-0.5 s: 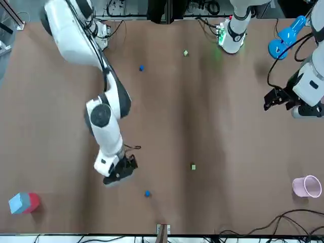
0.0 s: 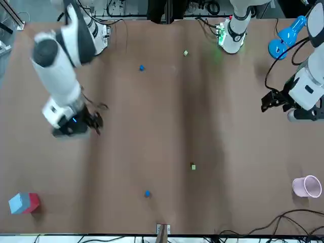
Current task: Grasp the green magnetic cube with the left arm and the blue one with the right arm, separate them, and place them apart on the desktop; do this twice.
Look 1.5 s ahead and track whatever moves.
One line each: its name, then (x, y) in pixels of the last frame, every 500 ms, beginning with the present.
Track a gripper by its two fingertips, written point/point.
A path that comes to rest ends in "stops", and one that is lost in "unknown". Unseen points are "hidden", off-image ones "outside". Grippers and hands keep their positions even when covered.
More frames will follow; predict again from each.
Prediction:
left gripper: (61, 136)/(85, 134) (10, 92)/(38, 92) (5, 103)/(27, 102) (0, 113)/(16, 112)

